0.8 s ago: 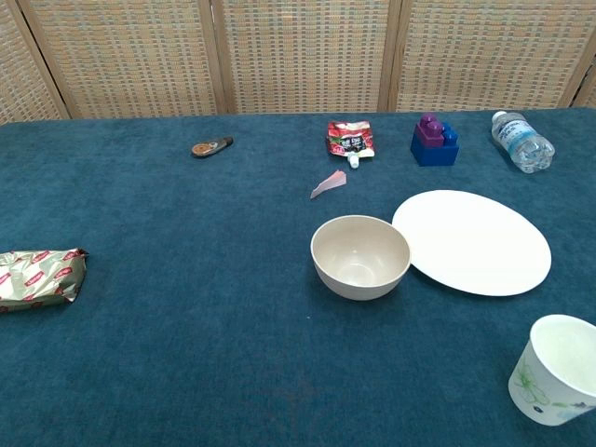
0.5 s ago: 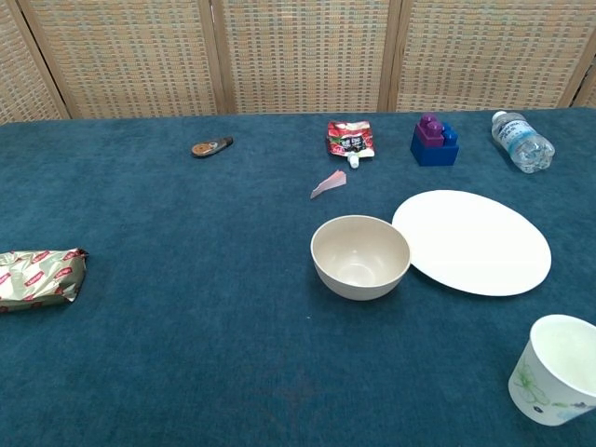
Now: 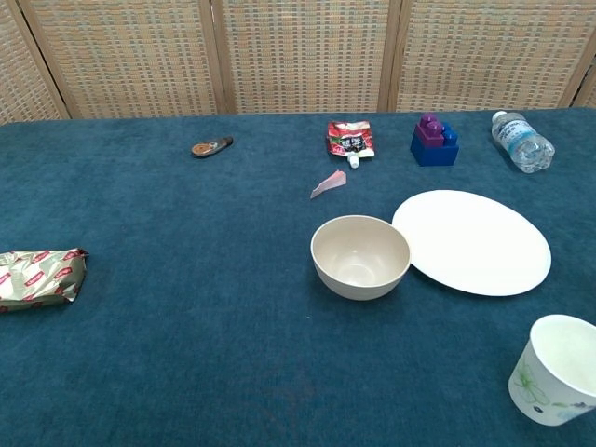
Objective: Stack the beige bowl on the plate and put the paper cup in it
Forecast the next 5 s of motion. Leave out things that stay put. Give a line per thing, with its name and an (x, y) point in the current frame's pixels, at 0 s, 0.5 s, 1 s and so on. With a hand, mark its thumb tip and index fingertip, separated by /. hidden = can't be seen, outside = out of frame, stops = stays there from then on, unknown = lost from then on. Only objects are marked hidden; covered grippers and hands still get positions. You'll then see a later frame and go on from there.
beige bowl: (360, 257) (360, 257) (360, 257) (354, 256) (341, 232) (409, 166) (495, 177) (476, 206) (466, 219) (473, 222) (479, 224)
silver and black robot hand: outside (495, 296)/(390, 234) (442, 298)/(350, 251) (404, 282)/(371, 266) (386, 248)/(380, 242) (451, 184)/(446, 174) (535, 189)/(529, 180) (516, 222)/(510, 214) (508, 228)/(495, 222) (557, 231)/(520, 201) (594, 258)/(551, 210)

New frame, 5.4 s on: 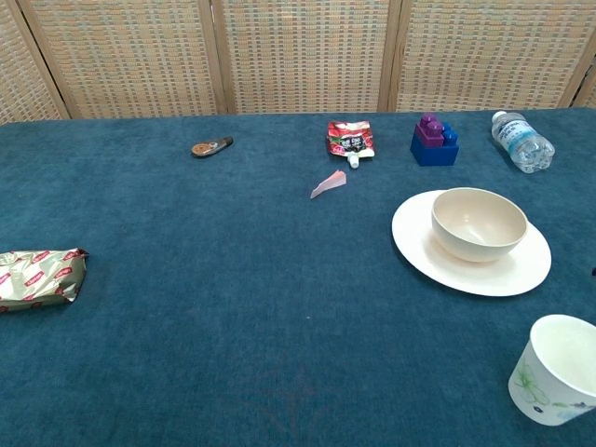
white printed paper cup: (561, 370) (560, 369) (559, 368) (556, 343) (518, 218) (480, 162) (484, 183) (488, 201) (478, 212) (483, 214) (483, 214)
silver and black robot hand: (594, 359)/(594, 315) (594, 400)/(594, 367) (594, 399)/(594, 383) (592, 364)/(590, 351) (562, 229)/(554, 220) (508, 167)/(501, 157) (507, 188)/(501, 180) (516, 204)/(506, 194) (528, 210)/(493, 194) (560, 204)/(522, 187) (594, 182)/(554, 147)

